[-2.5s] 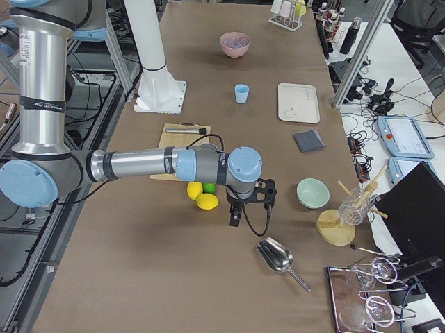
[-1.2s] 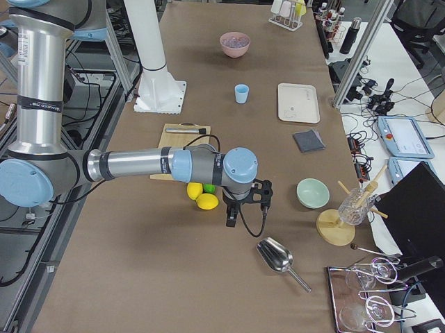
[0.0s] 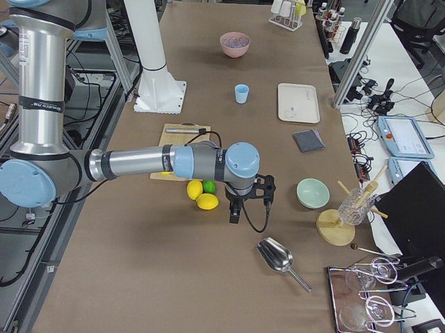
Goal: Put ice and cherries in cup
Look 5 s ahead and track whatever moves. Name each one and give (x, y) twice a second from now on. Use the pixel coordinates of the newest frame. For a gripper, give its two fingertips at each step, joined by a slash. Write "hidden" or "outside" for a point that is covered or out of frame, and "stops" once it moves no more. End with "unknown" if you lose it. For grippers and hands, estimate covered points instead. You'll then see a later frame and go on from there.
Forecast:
robot's left gripper: outside outside outside outside outside outside outside outside outside outside outside/(250, 1)

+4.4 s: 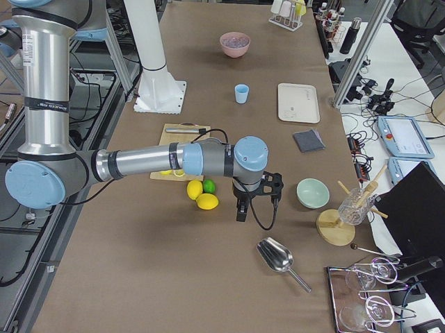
robot's left gripper: outside outside/(250, 0) (258, 2)/(250, 7) (259, 15)/(250, 20) (257, 28)/(246, 32) (252, 37)/(242, 39) (246, 41)/(237, 43) (243, 43)/(234, 45) (242, 44)/(234, 46) stops

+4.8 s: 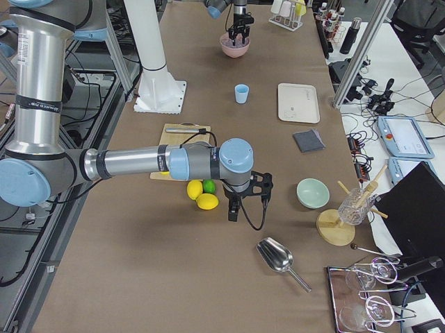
ice cube: (238, 46) (238, 46) (238, 46) (238, 46) (238, 45) (237, 41) (238, 48) (235, 64) (234, 76) (237, 78) (240, 80)
robot's left gripper: (242, 46)/(233, 47) (241, 47)/(233, 49) (241, 48)/(233, 50) (238, 49)/(234, 50) (237, 47)/(234, 48) (236, 43)/(233, 44) (244, 46)/(241, 47) (238, 65)/(235, 66) (233, 80)/(230, 81) (236, 82)/(234, 83) (241, 84)/(238, 85)
robot's right gripper: (237, 192)/(234, 216) (237, 193)/(234, 217) (237, 193)/(234, 217) (238, 192)/(234, 216) (240, 189)/(236, 213) (241, 187)/(238, 211) (243, 185)/(241, 208) (246, 182)/(245, 206) stops

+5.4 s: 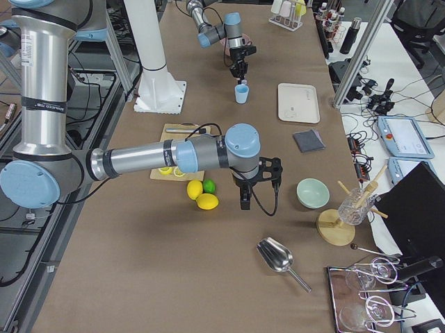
robot's left gripper: (242, 85)/(240, 86) (244, 83)/(240, 85) (248, 77)/(239, 82) (252, 57)/(245, 62) (258, 30)/(253, 35) (254, 18)/(248, 24) (252, 21)/(243, 27) (248, 29)/(238, 34) (243, 36)/(235, 40) (243, 41)/(235, 44) (241, 43)/(233, 46)
robot's right gripper: (248, 182)/(247, 205) (249, 181)/(248, 205) (251, 181)/(251, 205) (252, 183)/(252, 207) (250, 187)/(251, 211) (249, 191)/(249, 214) stops

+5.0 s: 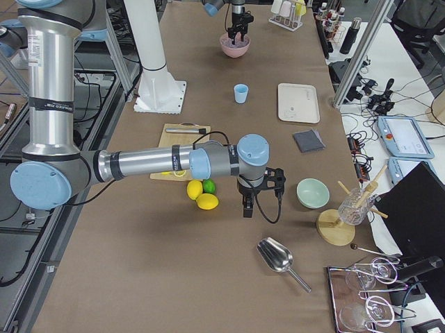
ice cube: (234, 46) (234, 46) (234, 46) (234, 46) (234, 46) (234, 46) (234, 47) (234, 45) (236, 39) (240, 36) (244, 41)
robot's left gripper: (241, 43)/(233, 46) (240, 45)/(232, 47) (240, 46)/(232, 48) (239, 46)/(231, 48) (239, 47)/(231, 49) (237, 48)/(229, 50) (235, 49)/(230, 50) (232, 48)/(229, 49) (233, 41)/(231, 41) (240, 38)/(237, 39) (247, 48)/(244, 48)
robot's right gripper: (248, 191)/(247, 214) (248, 191)/(247, 214) (248, 191)/(248, 214) (249, 190)/(249, 213) (248, 190)/(248, 213) (248, 191)/(248, 214) (250, 190)/(249, 213) (250, 188)/(250, 211) (252, 187)/(251, 210) (254, 182)/(254, 204) (256, 178)/(258, 200)

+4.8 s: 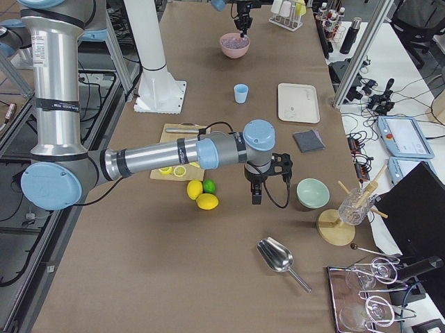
ice cube: (245, 36) (243, 51) (242, 65) (241, 79) (239, 81) hidden hidden hidden hidden hidden hidden
robot's left gripper: (246, 41)/(243, 42) (247, 60)/(245, 60) (246, 74)/(244, 75) (239, 82)/(237, 83) (237, 84)/(235, 85) (238, 83)/(236, 85) (241, 81)/(236, 84) (246, 70)/(240, 74) (251, 44)/(245, 47) (246, 32)/(243, 35) (240, 30)/(238, 36)

